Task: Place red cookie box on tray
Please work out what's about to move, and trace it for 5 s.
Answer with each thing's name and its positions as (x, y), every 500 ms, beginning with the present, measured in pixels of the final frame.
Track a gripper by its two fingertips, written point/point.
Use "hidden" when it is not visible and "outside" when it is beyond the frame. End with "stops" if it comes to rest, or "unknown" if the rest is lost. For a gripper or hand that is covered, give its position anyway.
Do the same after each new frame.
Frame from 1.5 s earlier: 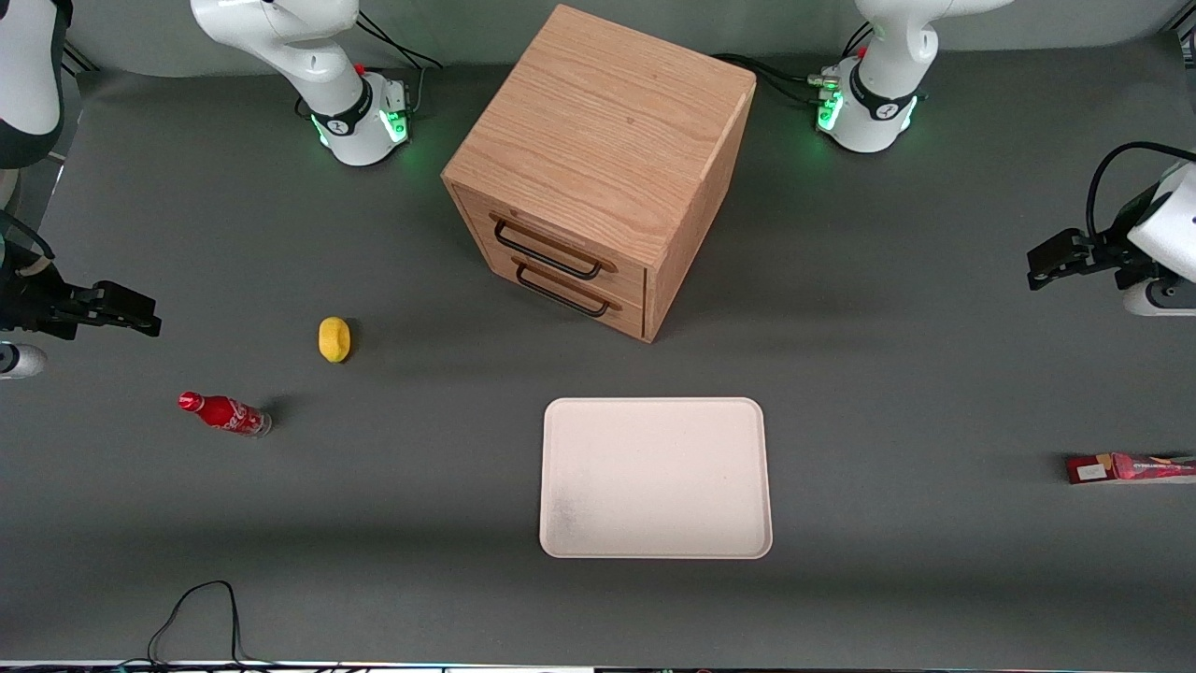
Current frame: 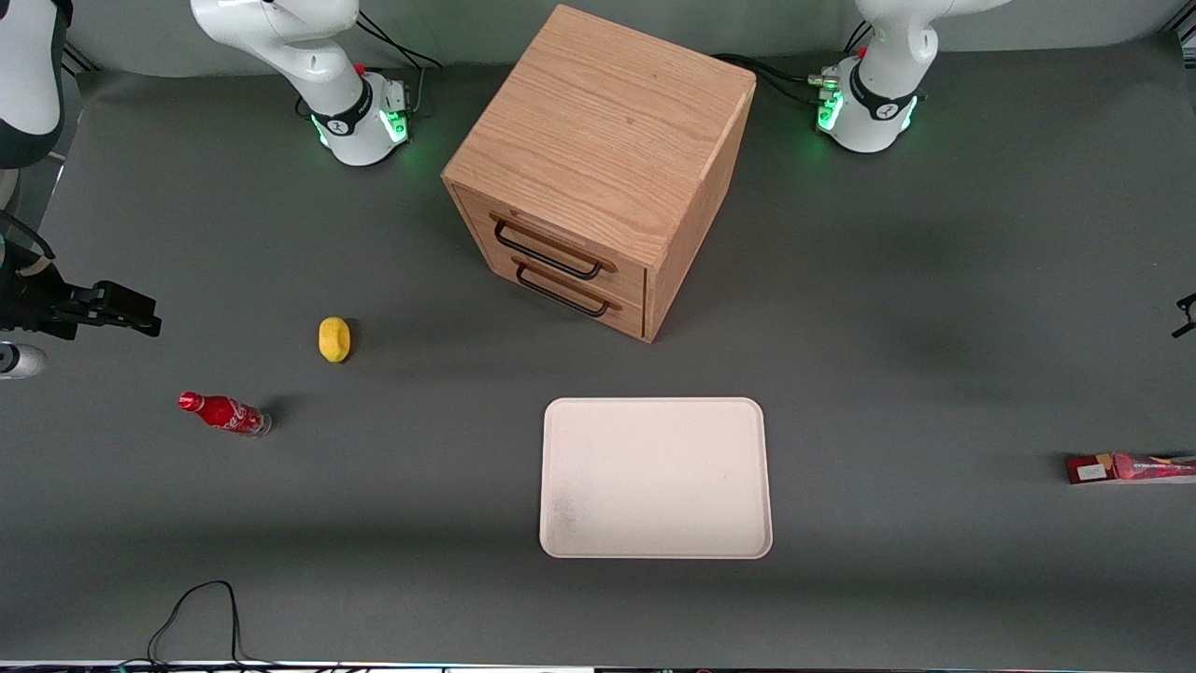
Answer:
red cookie box: (1136, 467) (1136, 467) (1136, 467) (1136, 467) (1136, 469) (1139, 454) (1087, 442) (952, 440) (818, 438) (768, 455) (749, 462)
gripper: (1181, 337)/outside outside outside (1161, 438)/(1190, 487) (1169, 462)/(1173, 468) (1177, 453)/(1179, 455) (1145, 423)/(1146, 424) (985, 427)/(987, 428) (816, 438)/(818, 438) (751, 461)/(752, 461) (738, 467)/(767, 465)

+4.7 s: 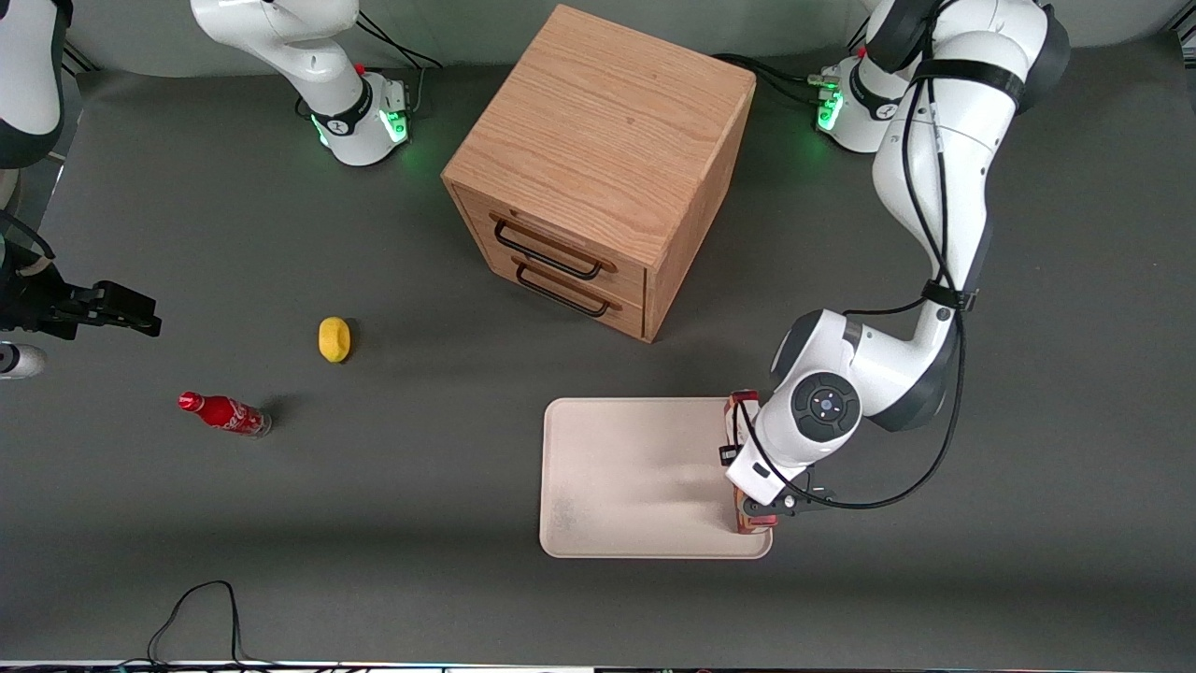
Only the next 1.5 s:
gripper: (750, 462)/(753, 461) (740, 470)/(787, 465) (916, 397)/(988, 383) (1004, 319)/(1078, 314)

